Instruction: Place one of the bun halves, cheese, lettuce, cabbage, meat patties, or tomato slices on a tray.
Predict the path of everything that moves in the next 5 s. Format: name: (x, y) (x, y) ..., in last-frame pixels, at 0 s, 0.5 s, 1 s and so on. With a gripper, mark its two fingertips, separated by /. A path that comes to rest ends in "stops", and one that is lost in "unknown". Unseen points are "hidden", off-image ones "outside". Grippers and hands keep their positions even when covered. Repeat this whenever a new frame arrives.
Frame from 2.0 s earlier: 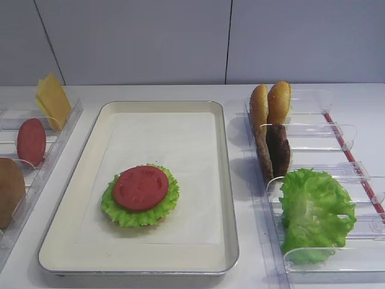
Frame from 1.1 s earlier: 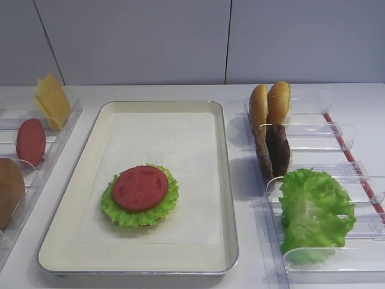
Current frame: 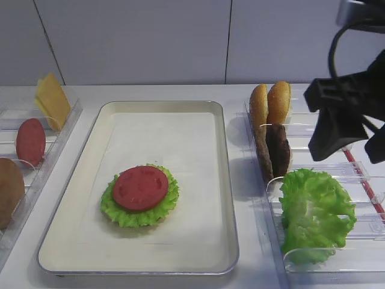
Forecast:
brown meat patty: (263, 156) (263, 156) (263, 156) (263, 156) (264, 156) (265, 156) (267, 154) (268, 151) (257, 133) (214, 118) (143, 135)
robot's right gripper: (318, 152)/(363, 154) (275, 139)/(315, 141) (236, 132)/(272, 131) (233, 139)/(266, 136) (237, 147)/(268, 143) (247, 146)/(265, 143) (259, 143)/(270, 142) (261, 140)/(271, 138) (256, 114)/(266, 113) (204, 94)/(215, 95) (134, 112)/(144, 115)

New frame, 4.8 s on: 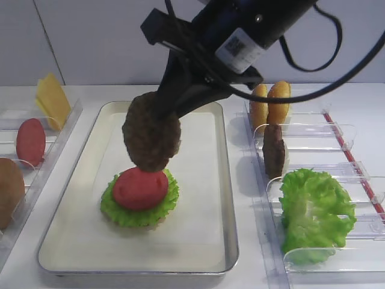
brown meat patty: (151, 132) (126, 142) (126, 173) (115, 176) (122, 178) (131, 181) (139, 183) (141, 185) stops
robot's right gripper: (154, 108)/(164, 111) (132, 125)/(140, 130) (134, 159)/(141, 163) (125, 159)/(132, 164) (140, 159)/(147, 163) (147, 166)/(153, 170) (152, 174)/(161, 179) (146, 164)/(165, 175) (154, 171)/(174, 180) (160, 157)/(182, 164) (184, 142)/(209, 144)

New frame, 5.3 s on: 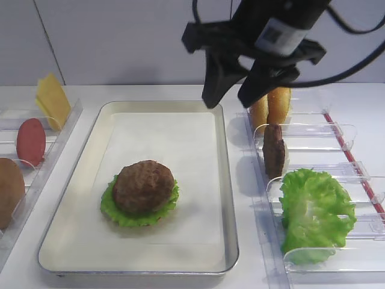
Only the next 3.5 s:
robot's right gripper: (207, 100)/(236, 101) outside outside outside stops

